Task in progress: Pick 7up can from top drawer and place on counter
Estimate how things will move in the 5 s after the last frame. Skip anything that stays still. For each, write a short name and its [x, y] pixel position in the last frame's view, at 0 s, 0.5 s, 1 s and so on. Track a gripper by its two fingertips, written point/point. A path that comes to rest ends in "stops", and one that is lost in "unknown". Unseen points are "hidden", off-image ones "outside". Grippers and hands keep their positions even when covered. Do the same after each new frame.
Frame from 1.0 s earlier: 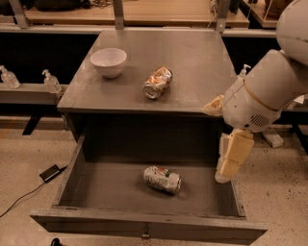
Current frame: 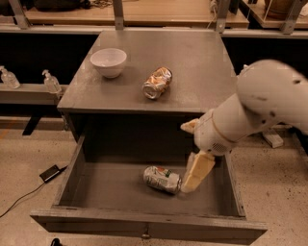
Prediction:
silver 7up can: [162, 180] [162, 180] [162, 180] [163, 178] [166, 172] [165, 162] [172, 144] [182, 122] [192, 100] [190, 98] [182, 88]
robot gripper with yellow fingers: [185, 190]/[181, 127] [163, 192]/[170, 136] [157, 188]/[168, 137] [154, 185]/[166, 142] [154, 181]/[162, 154] [154, 169]/[159, 146] [161, 152]/[164, 127] [170, 133]/[172, 103] [180, 113]/[180, 79] [178, 112]/[179, 78] [171, 99]/[175, 70]

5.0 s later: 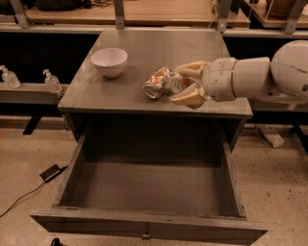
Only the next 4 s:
silver 7up can: [182, 88] [181, 83] [189, 79] [194, 80] [195, 84] [194, 89] [193, 90] stops
robot gripper with yellow fingers: [171, 99]/[175, 70] [170, 91]/[175, 65] [179, 86]/[185, 61] [184, 87]/[189, 63] [185, 93]/[195, 59] [184, 101]/[200, 51] [184, 103]/[202, 49] [184, 102]/[202, 46] [188, 98]/[206, 38]

